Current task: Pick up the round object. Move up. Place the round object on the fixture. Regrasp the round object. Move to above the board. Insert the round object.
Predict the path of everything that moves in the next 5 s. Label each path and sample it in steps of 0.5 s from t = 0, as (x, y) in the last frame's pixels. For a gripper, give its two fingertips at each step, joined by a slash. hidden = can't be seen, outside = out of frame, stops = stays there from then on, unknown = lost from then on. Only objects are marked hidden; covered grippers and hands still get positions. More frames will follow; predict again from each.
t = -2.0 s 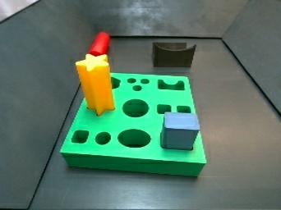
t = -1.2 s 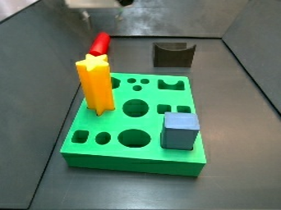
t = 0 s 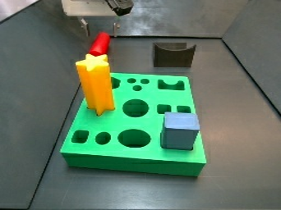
red cylinder: (99, 46) (100, 46) (101, 47) (103, 48) (106, 48) (106, 49) (105, 42) (104, 32) (102, 21) (100, 9) (98, 1)
gripper: (115, 36)/(91, 36) (121, 43)/(97, 44) (118, 50)/(95, 50) (121, 51)/(98, 50) (115, 50)/(104, 49) (114, 51)/(104, 51) (113, 45)/(103, 44) (113, 34)/(102, 34) (112, 23)/(101, 23) (111, 11)/(99, 11) outside

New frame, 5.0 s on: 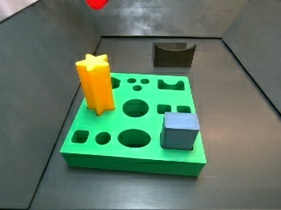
red cylinder: (98, 1) (106, 3) (118, 5) (130, 4) (142, 3) (154, 2) (164, 2) (172, 3) (177, 12) (177, 28) (177, 37)
gripper: outside (120, 4)/(107, 5) (131, 8)/(118, 9) (143, 9)/(130, 11) (153, 6)/(140, 7) (163, 5)/(149, 6) (174, 5)/(160, 5) (183, 5)/(169, 6) (183, 17)/(170, 18) (182, 41)/(170, 41) (181, 48)/(170, 48)

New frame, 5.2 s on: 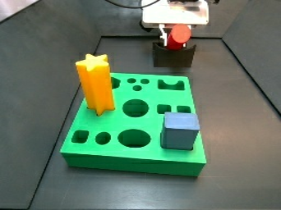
gripper: (182, 48)/(170, 48) (192, 39)/(165, 39) (197, 17)/(168, 17) outside outside outside outside outside outside outside (196, 20)/(166, 20)

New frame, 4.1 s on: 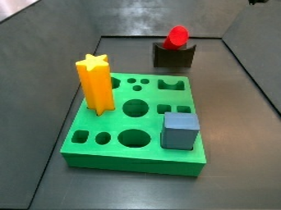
red cylinder: (175, 42) (175, 42) (175, 42) (175, 42) (177, 22) (177, 5) hidden hidden hidden (141, 4) (142, 8)
gripper: outside outside (195, 25)/(166, 25) (186, 43)/(170, 43) (185, 28)/(172, 28) (190, 2)/(175, 2) outside outside outside outside outside

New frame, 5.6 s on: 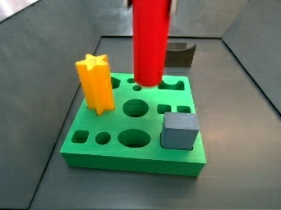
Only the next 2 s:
red cylinder: (150, 37) (145, 62) (141, 72) (135, 79) (130, 85)
green board with holes: (135, 123) (135, 123) (135, 123) (132, 121) (130, 120)
blue block: (180, 131) (180, 131) (180, 131) (176, 130) (173, 128)
gripper: (166, 15)/(138, 11) (154, 59)/(132, 53) (153, 62)/(132, 56) (140, 68)/(121, 61) (144, 86)/(126, 79)

